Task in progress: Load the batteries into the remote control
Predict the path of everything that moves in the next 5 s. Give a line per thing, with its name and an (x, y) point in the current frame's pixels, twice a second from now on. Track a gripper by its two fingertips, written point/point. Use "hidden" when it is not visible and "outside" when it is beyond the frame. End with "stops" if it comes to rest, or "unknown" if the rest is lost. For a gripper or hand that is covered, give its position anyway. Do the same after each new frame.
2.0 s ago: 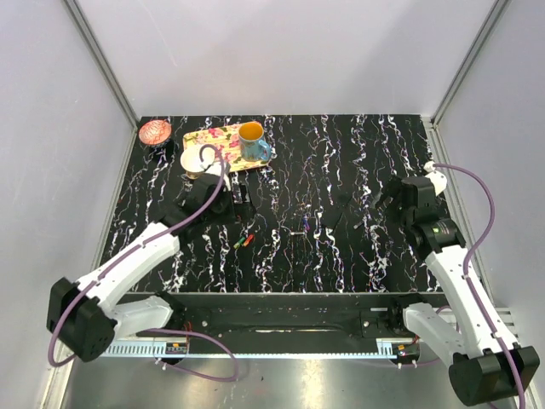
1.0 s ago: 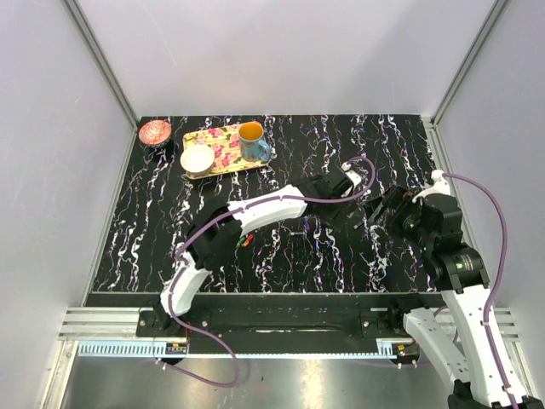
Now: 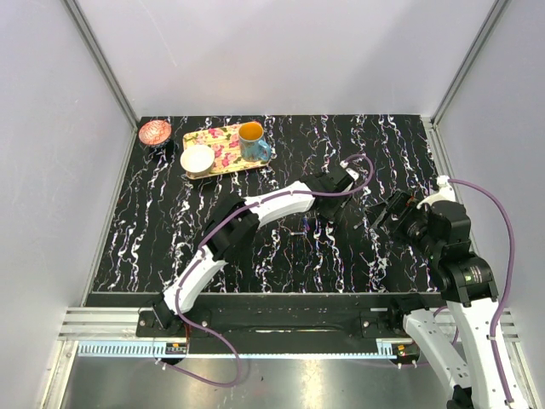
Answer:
black remote control: (336, 210) (322, 186) (283, 176) (281, 195) (279, 199) (277, 201) (276, 203) (291, 204) (292, 210) stops
left gripper: (328, 218)/(337, 222) (316, 203)/(324, 202) (282, 195)/(285, 190) (280, 213)/(282, 209) (277, 217)/(279, 213) (274, 220)/(277, 216) (273, 221)/(276, 217) (279, 208)/(273, 198) (278, 221)/(281, 210) (281, 222)/(285, 212) (285, 220)/(288, 212)
right gripper: (373, 228)/(364, 210) (378, 221)/(373, 199) (354, 213)/(342, 196) (307, 202)/(302, 197) (289, 195)/(285, 190) (275, 192)/(270, 187) (271, 190)/(267, 186) (284, 192)/(281, 187) (288, 201)/(282, 195) stops

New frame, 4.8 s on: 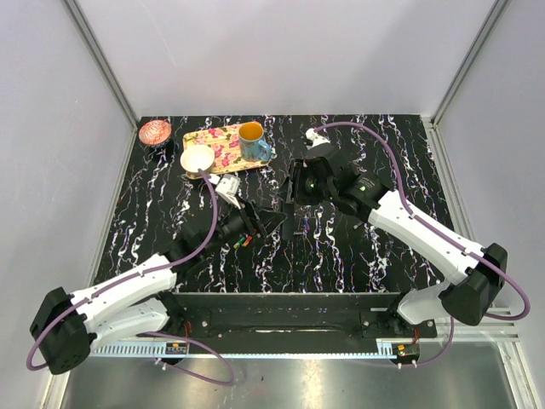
black remote control: (289, 210) (286, 210) (285, 210) (283, 210) (270, 208) (249, 204) (240, 202) (237, 200) stops
left gripper: (284, 222)/(287, 214) (287, 217)/(290, 209) (286, 215)/(290, 209) (286, 215)/(289, 209) (273, 212)/(276, 206) (251, 207)/(255, 200) (242, 204)/(246, 197) (239, 202)/(243, 195) stops
right gripper: (286, 200)/(279, 194) (284, 200)/(278, 195) (285, 201)/(278, 195) (291, 196)/(281, 183) (283, 200)/(276, 185) (262, 214)/(263, 203) (250, 217)/(254, 210) (245, 213)/(247, 207) (242, 209)/(242, 205) stops

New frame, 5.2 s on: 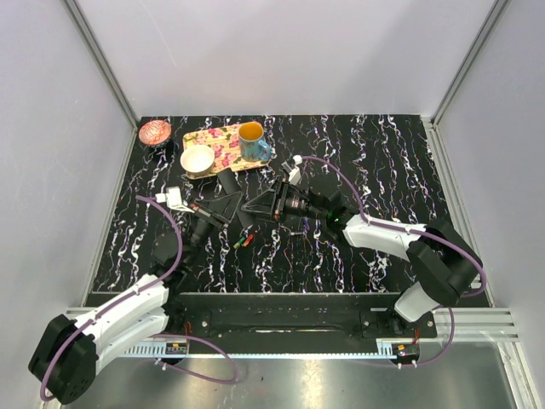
black remote control: (236, 198) (238, 199) (239, 199) (239, 199) (239, 200) (245, 202) stops
left gripper: (238, 199)/(242, 193) (240, 199)/(244, 193) (241, 199)/(245, 193) (241, 199)/(245, 192) (241, 200)/(245, 192) (245, 201)/(248, 193) (249, 200)/(253, 192) stops
right gripper: (242, 210)/(243, 205) (243, 210)/(244, 206) (244, 212)/(245, 207) (246, 218)/(244, 209) (252, 219)/(248, 208) (261, 223)/(254, 213) (266, 237)/(254, 226) (263, 233)/(253, 224) (263, 232)/(256, 225) (264, 231)/(256, 225) (268, 232)/(256, 227)

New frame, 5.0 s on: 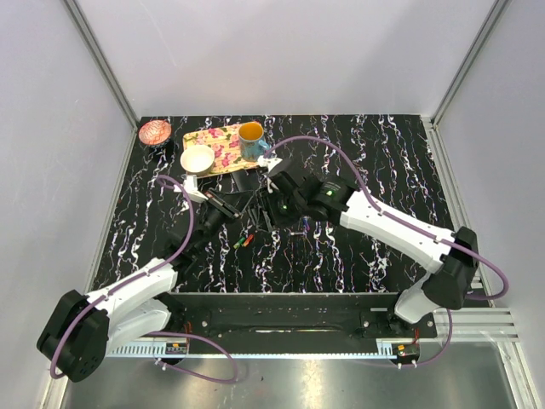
black remote control: (249, 201) (240, 205) (229, 210) (232, 213) (237, 214) (242, 213) (247, 213) (250, 215) (253, 219) (255, 224) (255, 226)
left gripper: (249, 199)/(253, 192) (241, 204)/(245, 196) (232, 210)/(236, 204) (235, 213)/(239, 206) (240, 214)/(244, 207) (244, 213)/(248, 206) (249, 214)/(254, 207) (253, 216)/(258, 209) (257, 220)/(262, 214) (260, 224)/(265, 219) (260, 226)/(265, 220)
right gripper: (268, 233)/(255, 227) (295, 233)/(285, 226) (321, 234)/(317, 226) (324, 233)/(320, 225) (310, 224)/(306, 216) (282, 215)/(278, 210) (257, 229)/(256, 223) (253, 235)/(252, 230) (256, 241)/(254, 236) (260, 246)/(257, 242) (261, 247)/(258, 243)

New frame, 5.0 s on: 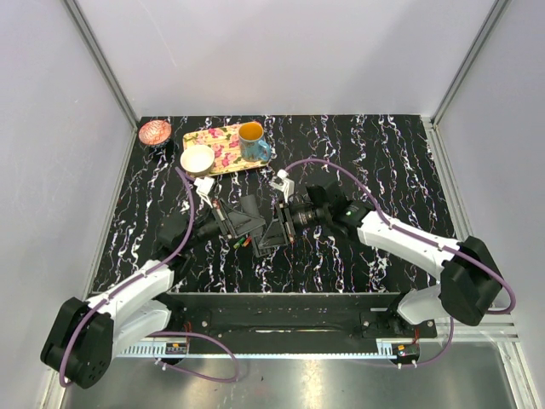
black remote control: (255, 226) (244, 219) (237, 218) (238, 218) (240, 221) (242, 222) stops
blue and purple battery: hidden hidden (306, 224) (306, 224) (306, 224) (306, 224) (306, 224) (306, 224) (306, 224) (306, 223) (308, 213)
left gripper: (260, 226)/(265, 220) (249, 220)/(254, 213) (241, 217)/(245, 211) (242, 217)/(246, 211) (245, 220)/(249, 213) (247, 222)/(251, 216) stops
right gripper: (261, 247)/(258, 243) (282, 236)/(277, 232) (303, 227)/(297, 221) (304, 219)/(297, 215) (312, 216)/(304, 213) (311, 219)/(302, 217) (311, 222)/(301, 221) (310, 222)/(300, 220) (308, 218)/(297, 219) (307, 217)/(301, 218) (311, 211)/(305, 210)

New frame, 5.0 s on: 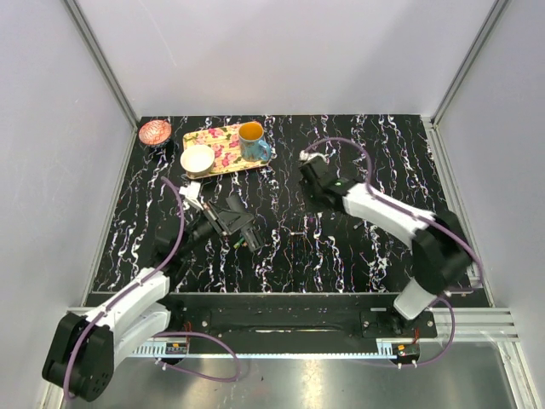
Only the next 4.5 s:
black remote control: (244, 223) (260, 206) (271, 203) stops
blue and purple battery: (308, 212) (297, 214) (288, 219) (282, 218) (281, 216) (282, 217) hidden hidden hidden hidden
left gripper: (250, 222)/(255, 216) (264, 204)/(269, 197) (274, 202)/(279, 196) (275, 202)/(280, 196) (275, 202)/(280, 196) (275, 203)/(280, 197) (276, 204)/(281, 198) (275, 204)/(280, 197) (274, 204)/(279, 197) (272, 202)/(276, 195)
right gripper: (311, 210)/(306, 210) (301, 212)/(296, 205) (290, 218)/(286, 211) (285, 218)/(281, 212) (284, 217)/(280, 211) (284, 219)/(280, 212) (282, 221)/(278, 214) (282, 223)/(278, 216) (283, 227)/(278, 219) (280, 221)/(274, 210)

